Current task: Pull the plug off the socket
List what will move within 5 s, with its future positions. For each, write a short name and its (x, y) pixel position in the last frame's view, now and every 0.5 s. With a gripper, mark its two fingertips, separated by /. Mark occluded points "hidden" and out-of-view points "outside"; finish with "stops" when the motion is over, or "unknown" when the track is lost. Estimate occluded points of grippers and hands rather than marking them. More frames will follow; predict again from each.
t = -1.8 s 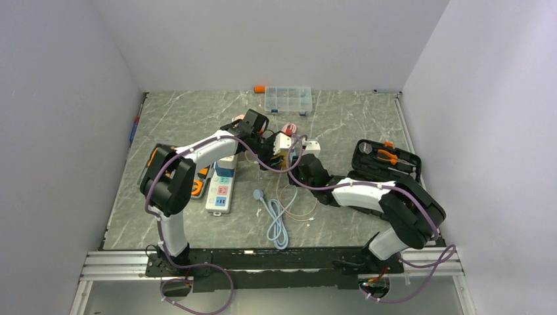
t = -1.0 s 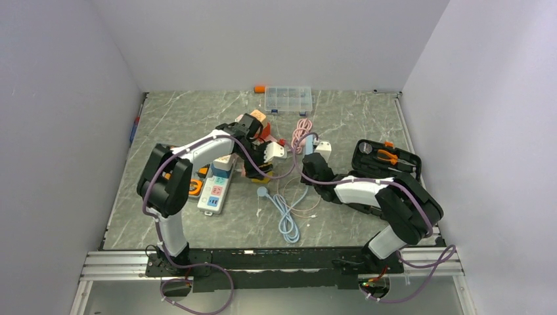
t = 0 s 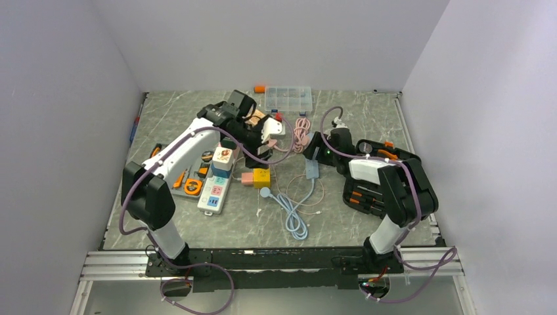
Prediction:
light blue power strip: (312, 157) (309, 155) (307, 153) (303, 152) (300, 153) (298, 154) (298, 154) (298, 154) (323, 153) (327, 152) (323, 153)
pink coiled cord with round plug: (301, 134) (300, 134) (297, 135) (293, 137) (288, 140) (283, 143) (282, 144) (282, 144) (279, 140) stops
thin pink charging cable: (300, 191) (294, 185) (294, 185) (293, 185) (292, 185) (292, 185) (292, 185) (292, 185) (293, 182) stops
robot's left gripper: (268, 145)/(268, 168) (274, 120)/(278, 144) (289, 131)/(289, 153) (292, 127)/(292, 149) (293, 138)/(293, 139) (289, 140)/(289, 143) (286, 140)/(286, 144) (285, 141)/(285, 144) (286, 143)/(285, 146) (286, 138)/(286, 141) (290, 134)/(290, 137)
robot's right gripper: (304, 152)/(319, 157) (302, 156)/(307, 157) (299, 151)/(304, 152) (294, 150)/(300, 150) (294, 151)/(299, 151) (293, 153)/(298, 153) (291, 153)/(296, 154) (291, 154)/(296, 154) (314, 156)/(319, 158) (322, 153)/(328, 156) (319, 151)/(330, 157)

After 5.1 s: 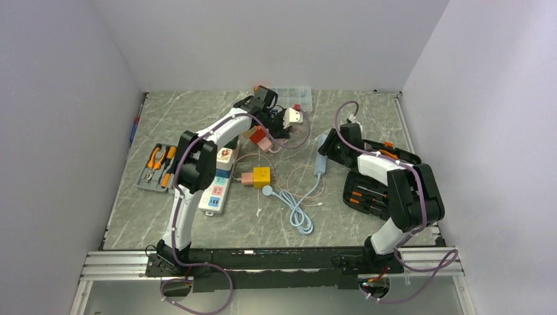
light blue power strip: (322, 154) (322, 154) (322, 154) (321, 153) (320, 152) (314, 151) (313, 151) (313, 151) (315, 151) (319, 145) (325, 142)
light blue coiled cord: (295, 207) (295, 207) (295, 207) (295, 207) (295, 207) (295, 207) (295, 207) (295, 207) (302, 207) (323, 200) (332, 197)
robot's left gripper: (291, 135)/(291, 138) (287, 152)/(285, 155) (288, 148)/(286, 151) (289, 146)/(287, 149) (296, 124)/(288, 144) (273, 112)/(274, 136) (235, 141)/(243, 161) (224, 151)/(234, 172) (220, 154)/(231, 175) (220, 152)/(232, 173) (217, 151)/(229, 170)
robot's right gripper: (320, 150)/(331, 155) (325, 143)/(334, 147) (324, 147)/(333, 151) (324, 152)/(332, 156) (321, 160)/(327, 162) (323, 152)/(325, 153) (290, 153)/(305, 152) (265, 193)/(275, 187) (286, 204)/(290, 202) (326, 189)/(331, 190) (276, 159)/(289, 156)

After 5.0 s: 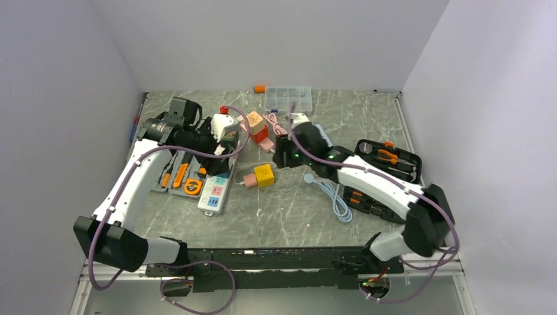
yellow cube socket: (264, 176) (264, 176) (264, 176) (264, 176) (268, 176) (284, 177) (297, 173) (282, 192) (273, 203) stops
pink charger plug: (250, 180) (250, 180) (250, 180) (250, 180) (258, 179) (284, 173) (300, 163) (284, 178) (275, 186) stops
thin pink charging cable: (287, 171) (287, 171) (287, 171) (287, 171) (291, 167) (303, 151) (310, 135) (303, 162) (298, 177) stops
robot's left gripper: (216, 151)/(229, 170) (203, 148)/(218, 165) (205, 149)/(218, 166) (205, 149)/(219, 165) (205, 147)/(218, 163) (202, 145)/(216, 164) (201, 147)/(216, 165) (201, 147)/(216, 166) (202, 151)/(216, 170) (204, 154)/(217, 172) (205, 154)/(218, 171)
robot's right gripper: (275, 159)/(288, 156) (260, 167)/(270, 163) (286, 175)/(302, 170) (291, 172)/(304, 167) (294, 167)/(294, 167) (314, 114)/(315, 114) (326, 105)/(326, 105) (338, 72)/(339, 71) (336, 167)/(349, 171) (336, 178)/(344, 182) (338, 180)/(346, 186)

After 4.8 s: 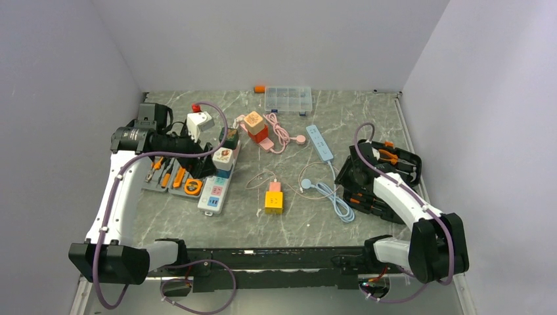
thin pink charging cable: (298, 177) (298, 177) (298, 176) (297, 174) (296, 169) (297, 159) (295, 149) (294, 169) (294, 177) (305, 175) (309, 175)
robot's right gripper: (337, 182)/(345, 187) (337, 179)/(344, 184) (338, 180)/(343, 184) (339, 180)/(340, 180) (341, 148)/(341, 149) (330, 130)/(331, 130) (321, 119)/(322, 119) (332, 158)/(335, 160) (290, 163)/(314, 161) (264, 210)/(285, 196) (261, 207)/(281, 194)

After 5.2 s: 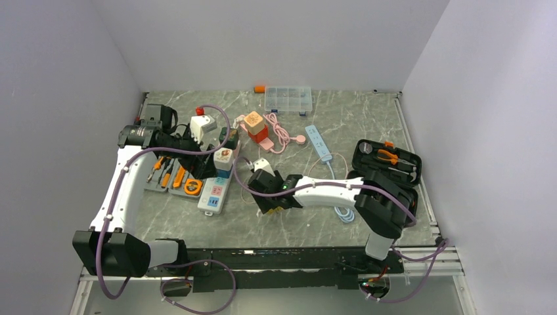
yellow cube socket: (273, 204) (284, 212) (285, 212) hidden (278, 196) (276, 201) (274, 200) (276, 199) (281, 202) (291, 206) (301, 205)
thin pink charging cable: (306, 176) (301, 182) (301, 181) (300, 179) (298, 180) (301, 185) (301, 187) (301, 185) (300, 180) (299, 174) (301, 172)
robot's left gripper: (205, 158)/(218, 174) (212, 163)/(222, 182) (218, 148)/(223, 178) (248, 171)/(241, 199) (269, 183)/(258, 208) (272, 172)/(264, 192) (269, 184)/(263, 195) (268, 185)/(265, 190) (260, 175)/(257, 181) (250, 169)/(247, 175) (262, 169)/(259, 175)
robot's right gripper: (265, 204)/(279, 195) (276, 213)/(290, 203) (278, 212)/(292, 203) (280, 193)/(293, 184) (274, 199)/(283, 187) (274, 209)/(281, 196) (270, 206)/(274, 195) (270, 202)/(274, 192) (275, 205)/(280, 195) (288, 207)/(299, 201) (290, 209)/(312, 203)

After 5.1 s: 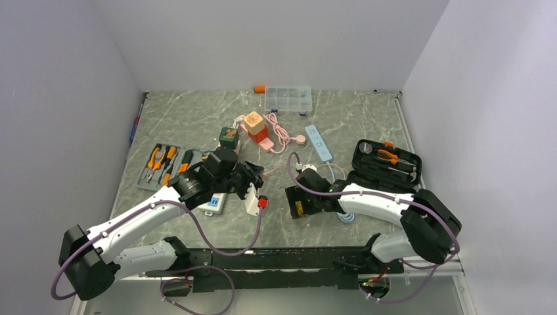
thin pink charging cable: (301, 172) (317, 175) (332, 179) (336, 181) (335, 182) (332, 184) (330, 185) stops
robot's left gripper: (263, 170)/(260, 177) (286, 158)/(284, 165) (328, 147)/(325, 154) (331, 191)/(327, 197) (330, 201)/(317, 218) (313, 177)/(301, 201) (248, 117)/(254, 142) (227, 105)/(242, 122) (229, 119)/(244, 133) (219, 121)/(233, 135) (215, 127)/(230, 142)
robot's right gripper: (292, 212)/(315, 206) (313, 166)/(338, 168) (356, 148)/(382, 159) (364, 151)/(391, 164) (357, 153)/(384, 166) (349, 150)/(375, 161) (321, 142)/(346, 149) (276, 141)/(301, 135) (262, 141)/(284, 132) (252, 139)/(272, 129) (248, 138)/(266, 128)

